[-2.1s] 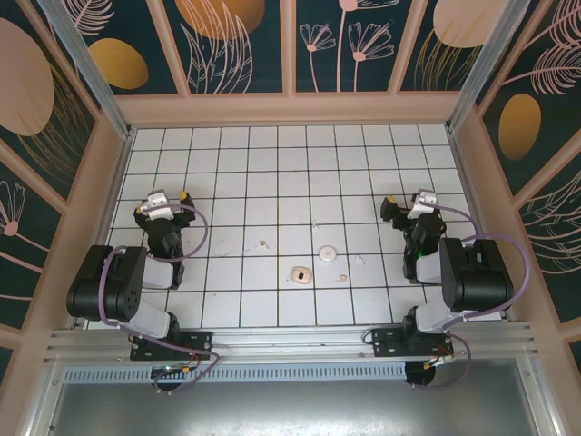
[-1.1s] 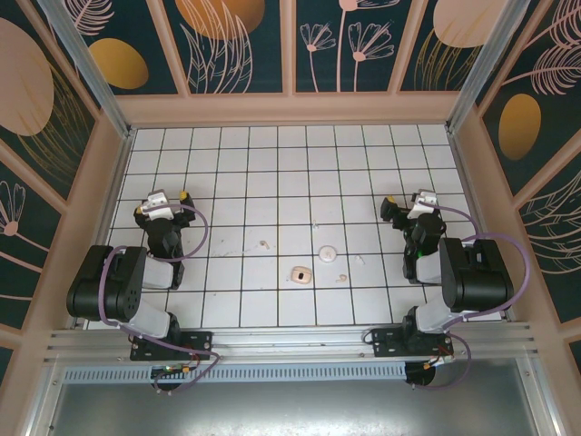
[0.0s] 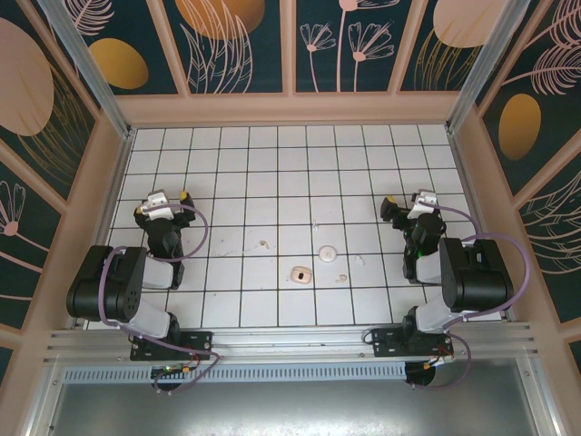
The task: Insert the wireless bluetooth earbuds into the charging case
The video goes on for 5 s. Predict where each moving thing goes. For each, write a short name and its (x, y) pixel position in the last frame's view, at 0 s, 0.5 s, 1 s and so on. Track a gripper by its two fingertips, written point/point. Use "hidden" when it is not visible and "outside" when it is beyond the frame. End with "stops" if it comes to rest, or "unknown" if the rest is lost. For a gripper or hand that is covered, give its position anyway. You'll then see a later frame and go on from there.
robot's left gripper: (148, 203)/(180, 193) (151, 183)/(181, 177) (190, 174)/(215, 173) (228, 197)/(247, 197) (228, 212)/(247, 212) (228, 217)/(247, 216) (228, 218)/(247, 217) (228, 219)/(247, 217) (244, 209)/(259, 213) (275, 211)/(286, 224) (278, 206)/(289, 219)
robot's right gripper: (391, 197)/(422, 201) (399, 171)/(429, 180) (392, 185)/(414, 194) (369, 213)/(385, 219) (336, 248)/(352, 251) (322, 252)/(340, 252) (320, 254)/(339, 255) (320, 254)/(336, 255) (312, 233)/(326, 236) (296, 204)/(306, 208) (288, 203)/(295, 208)

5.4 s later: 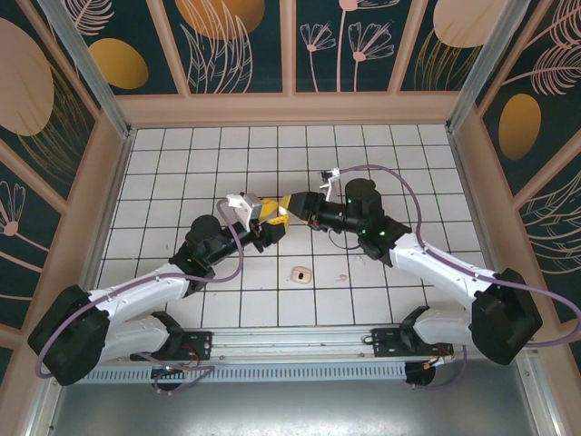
round white charging case: (286, 210) (284, 209) (290, 210) (297, 212) (300, 213) (300, 211) (301, 211) (307, 214) (309, 219) (304, 222) (300, 225)
robot's left gripper: (278, 205)/(288, 216) (282, 207)/(286, 213) (282, 208)/(285, 212) (295, 214)/(297, 218) (298, 213)/(298, 218) (300, 211)/(300, 215) (302, 203)/(304, 219) (291, 213)/(297, 232) (294, 224)/(297, 243) (296, 224)/(298, 242) (298, 228)/(298, 234)
robot's right gripper: (283, 204)/(289, 209) (280, 206)/(287, 211) (300, 197)/(309, 200) (324, 199)/(331, 188) (313, 212)/(313, 199) (307, 214)/(306, 206) (307, 211)/(307, 207) (313, 213)/(314, 209) (313, 225)/(313, 219) (304, 232)/(304, 227) (303, 231)/(303, 225)

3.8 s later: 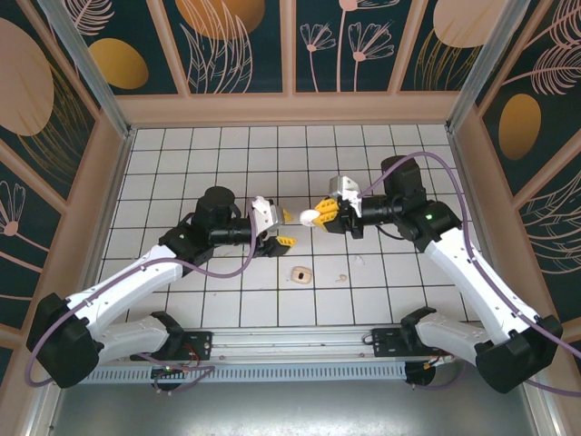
round white charging case: (310, 218) (306, 221) (301, 224) (297, 226) (296, 227) (294, 228) stops
robot's left gripper: (292, 221)/(296, 240) (296, 225)/(298, 244) (298, 226)/(299, 237) (297, 227)/(298, 232) (296, 227)/(297, 233) (294, 233)/(295, 238) stops
robot's right gripper: (315, 219)/(315, 214) (306, 229)/(306, 224) (303, 231)/(303, 226) (303, 231)/(302, 221) (307, 220)/(308, 207) (313, 213)/(316, 198) (337, 215)/(349, 213) (352, 248)/(365, 248) (354, 258)/(367, 257) (361, 256)/(374, 255) (361, 259)/(373, 260)

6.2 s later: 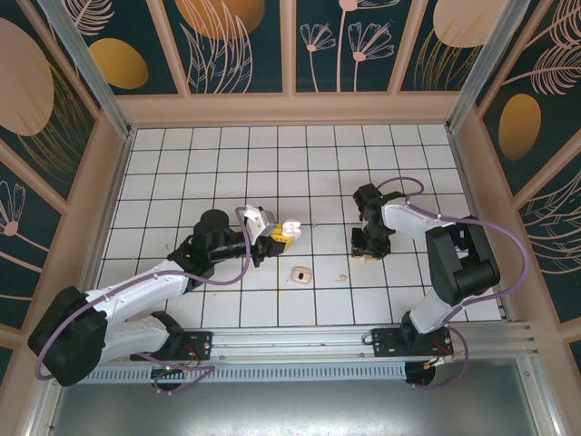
round white charging case: (290, 229) (290, 229) (291, 229) (293, 227) (296, 223) (298, 220) (298, 219) stops
white earbud: (365, 260) (365, 260) hidden hidden (310, 214) (306, 216) (302, 217) stops
robot's left gripper: (290, 233)/(291, 237) (290, 233)/(291, 237) (290, 233)/(292, 237) (293, 231)/(295, 235) (296, 227)/(298, 231) (297, 225)/(299, 229) stops
robot's right gripper: (358, 256)/(367, 257) (360, 256)/(366, 257) (353, 237)/(359, 237) (333, 211)/(337, 211) (318, 209)/(322, 208) (307, 215)/(311, 214) (305, 217)/(308, 216) (303, 219)/(306, 217) (302, 220)/(305, 217) (301, 221)/(306, 217) (304, 219)/(314, 213)

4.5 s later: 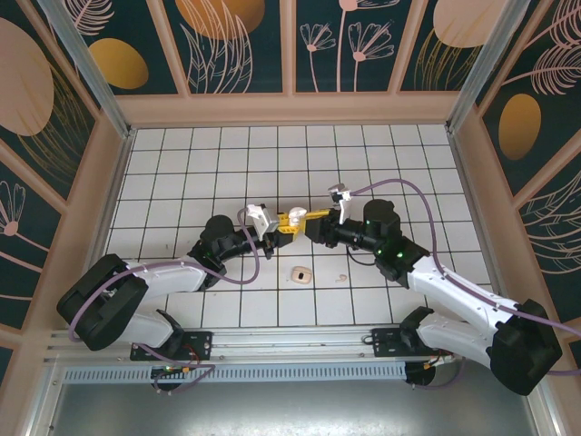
round white charging case: (297, 216) (296, 215) (297, 215) (296, 215) (296, 215) (289, 214) (277, 213) (265, 213) stops
white earbud: (299, 218) (298, 217) (298, 217) (297, 217) (296, 217) (289, 216) (277, 215) (265, 215) stops
robot's left gripper: (297, 221)/(299, 226) (297, 221)/(299, 225) (297, 221)/(299, 225) (296, 221)/(298, 225) (296, 220)/(298, 224) (296, 220)/(298, 224) (284, 219)/(287, 222) (266, 218)/(269, 220) stops
robot's right gripper: (300, 221)/(306, 217) (304, 219)/(314, 213) (303, 223)/(316, 217) (305, 220)/(318, 214) (307, 218)/(320, 214) (308, 217)/(321, 213) (320, 206)/(332, 205) (321, 214)/(335, 215) (313, 213)/(324, 213) (308, 220)/(318, 220) (304, 224)/(312, 224)

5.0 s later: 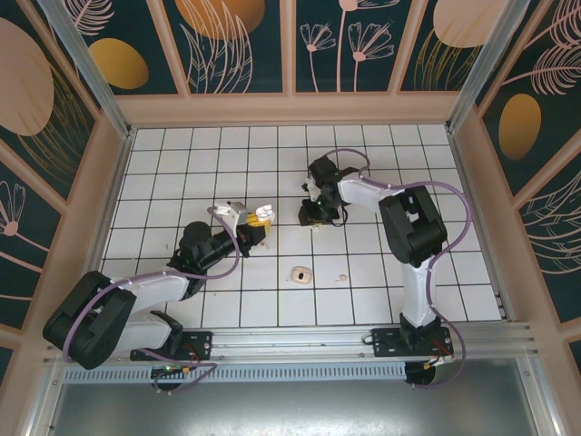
white earbud: (315, 227) (314, 229) (312, 231) (310, 233) (310, 233) (310, 233) stops
robot's right gripper: (304, 224)/(311, 224) (298, 229)/(305, 228) (305, 218)/(314, 218) (317, 225)/(329, 227) (317, 228)/(329, 230) (308, 228)/(318, 230) (297, 223)/(307, 225) (299, 223)/(309, 224) (300, 225)/(309, 226) (302, 228)/(310, 229) (304, 229)/(311, 230)

